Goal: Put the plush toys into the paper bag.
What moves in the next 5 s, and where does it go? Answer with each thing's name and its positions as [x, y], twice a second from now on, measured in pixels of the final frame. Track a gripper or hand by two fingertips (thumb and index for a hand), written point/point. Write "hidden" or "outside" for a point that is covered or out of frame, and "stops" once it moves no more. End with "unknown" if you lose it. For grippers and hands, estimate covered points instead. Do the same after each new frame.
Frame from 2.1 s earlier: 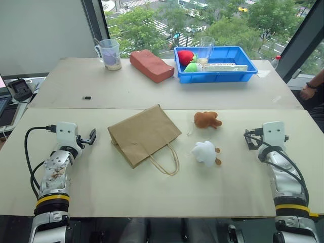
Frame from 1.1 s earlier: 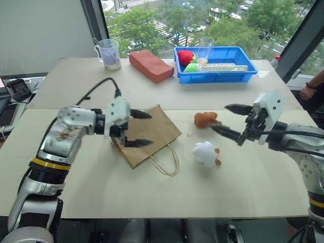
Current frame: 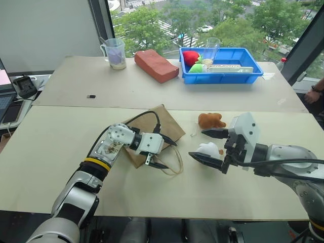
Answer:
brown paper bag: [149, 136] [149, 136] [149, 136] [145, 132] [140, 128] [134, 123] [128, 117] [128, 111] [128, 114] [131, 119] [132, 121]
white plush toy: [210, 155] [210, 155] [210, 155] [208, 155] [207, 154] [206, 154] [204, 153] [204, 153] [204, 153] [205, 153] [202, 146]
left gripper: [169, 168]/[178, 146] [176, 176]/[183, 153] [176, 171]/[178, 166] [174, 146]/[173, 144] [167, 118]/[166, 115] [152, 88]/[150, 86] [136, 59]/[134, 56] [126, 42]/[124, 40] [135, 65]/[133, 63] [147, 91]/[145, 89] [149, 98]/[148, 96]
right gripper: [188, 153]/[201, 132] [191, 146]/[204, 127] [192, 153]/[205, 134] [183, 150]/[192, 136] [171, 145]/[177, 138] [158, 140]/[164, 135] [146, 136]/[151, 131] [143, 133]/[149, 127] [146, 127]/[154, 119] [179, 144]/[189, 132] [197, 153]/[205, 143]
human hand: [305, 98]/[309, 103] [305, 98]/[309, 103] [305, 98]/[309, 103] [303, 96]/[307, 102] [301, 95]/[304, 100] [299, 95]/[302, 100] [297, 94]/[301, 99] stops

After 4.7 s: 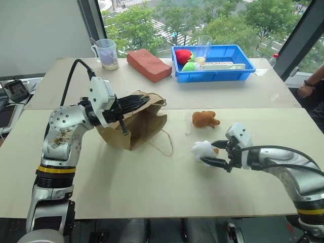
white plush toy: [205, 153] [201, 141] [167, 128] [141, 121] [138, 120] [138, 118] [137, 118] [137, 119] [137, 119] stops
brown plush toy: [205, 119] [205, 119] [206, 119] [207, 119] [207, 119] [206, 119] [203, 119] [179, 118] [150, 116] [145, 115] [144, 118]
left gripper: [150, 99]/[148, 96] [149, 98]/[147, 95] [154, 91]/[152, 89] [157, 87]/[155, 84] [155, 88]/[153, 85] [154, 89]/[152, 87] [153, 91]/[152, 88] [154, 91]/[153, 89] [157, 92]/[155, 89] [159, 93]/[158, 91] [160, 93]/[158, 91]
right gripper: [200, 158]/[211, 144] [195, 150]/[201, 143] [161, 138]/[167, 132] [140, 133]/[148, 123] [163, 130]/[176, 117] [194, 123]/[207, 114] [204, 125]/[210, 120] [185, 123]/[187, 121] [156, 120]/[158, 117] [150, 119]/[158, 111] [161, 138]/[172, 124]

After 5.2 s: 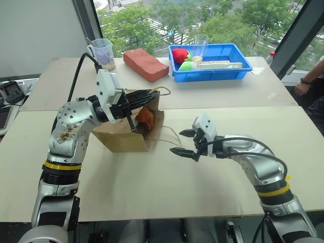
brown paper bag: [129, 122] [132, 121] [148, 118] [164, 116] [157, 118] [157, 117] [157, 115] [160, 123] [165, 134] [167, 137] [168, 137]
white plush toy: [134, 120] [136, 120] [139, 120] hidden hidden hidden hidden hidden [168, 141] stops
brown plush toy: [144, 118] [147, 116] [159, 109] [169, 105] [165, 109] hidden hidden hidden [171, 124] stops
left gripper: [160, 93]/[158, 91] [159, 93]/[158, 90] [163, 78]/[161, 76] [169, 67]/[167, 64] [167, 80]/[165, 78] [167, 80]/[166, 78] [168, 80]/[166, 77] [158, 94]/[153, 86] [142, 113]/[131, 94] [144, 133]/[132, 111] [153, 161]/[143, 137]
right gripper: [170, 149]/[179, 133] [168, 142]/[174, 134] [178, 115]/[180, 113] [175, 101]/[177, 98] [162, 110]/[165, 107] [161, 103]/[164, 101] [160, 97]/[163, 94] [163, 102]/[168, 91] [168, 112]/[177, 89] [170, 113]/[180, 89] [171, 112]/[182, 89]
human hand: [295, 90]/[298, 95] [298, 92]/[302, 97] [301, 93]/[304, 98] stops

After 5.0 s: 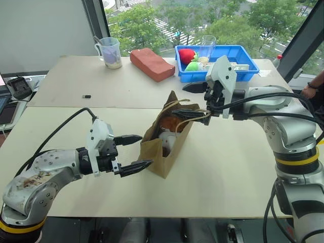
brown paper bag: [168, 137] [168, 137] [169, 134] [167, 127] [166, 127] [168, 127] [168, 127] [172, 128] [177, 129] [182, 131] [189, 146]
white plush toy: [168, 141] [168, 141] [168, 136] hidden hidden [166, 129] hidden hidden hidden hidden hidden
brown plush toy: [172, 125] [172, 125] [175, 123] [175, 117] [175, 116] [176, 119] [177, 119] hidden hidden hidden hidden
left gripper: [153, 161]/[143, 137] [151, 152]/[143, 138] [150, 142]/[146, 138] [144, 127]/[142, 124] [143, 127]/[141, 125] [143, 141]/[133, 119] [147, 138]/[134, 119] [151, 135]/[140, 122] [156, 134]/[149, 127] [161, 133]/[158, 132] [167, 144]/[164, 141]
right gripper: [171, 112]/[182, 89] [169, 113]/[180, 89] [177, 114]/[185, 90] [179, 115]/[186, 89] [193, 126]/[194, 98] [191, 119]/[195, 92] [187, 118]/[191, 90] [189, 115]/[193, 86] [193, 110]/[199, 80] [198, 104]/[204, 74] [205, 114]/[206, 86]

